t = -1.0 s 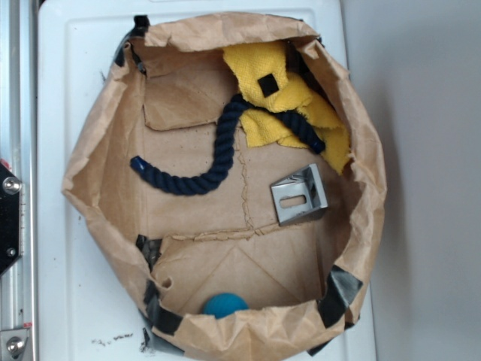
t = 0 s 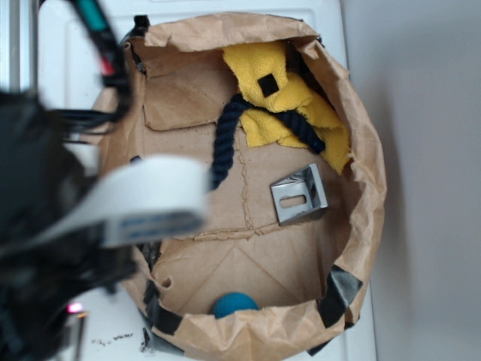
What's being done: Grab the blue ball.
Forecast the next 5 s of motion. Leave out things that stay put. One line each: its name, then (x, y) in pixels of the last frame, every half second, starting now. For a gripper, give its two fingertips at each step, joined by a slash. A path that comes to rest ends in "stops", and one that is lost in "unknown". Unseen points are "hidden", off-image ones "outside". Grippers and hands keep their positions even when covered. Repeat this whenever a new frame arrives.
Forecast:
black robot gripper: (68, 316)/(124, 267) (165, 246)/(225, 207) (214, 261)/(274, 237) (211, 281)/(276, 260) (199, 267)/(267, 237) (191, 233)/(248, 206) (204, 278)/(259, 267) (219, 310)/(281, 309) (208, 309)/(267, 307) (213, 313)/(269, 308) (210, 311)/(267, 308)

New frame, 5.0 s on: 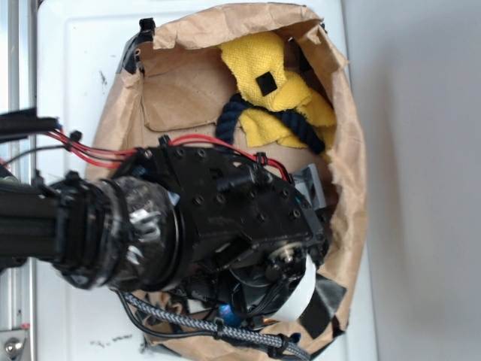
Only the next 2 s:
black robot gripper: (210, 311)/(267, 308) (204, 316)/(267, 310) (212, 313)/(257, 316) (199, 280)/(246, 276) (186, 248)/(236, 236)

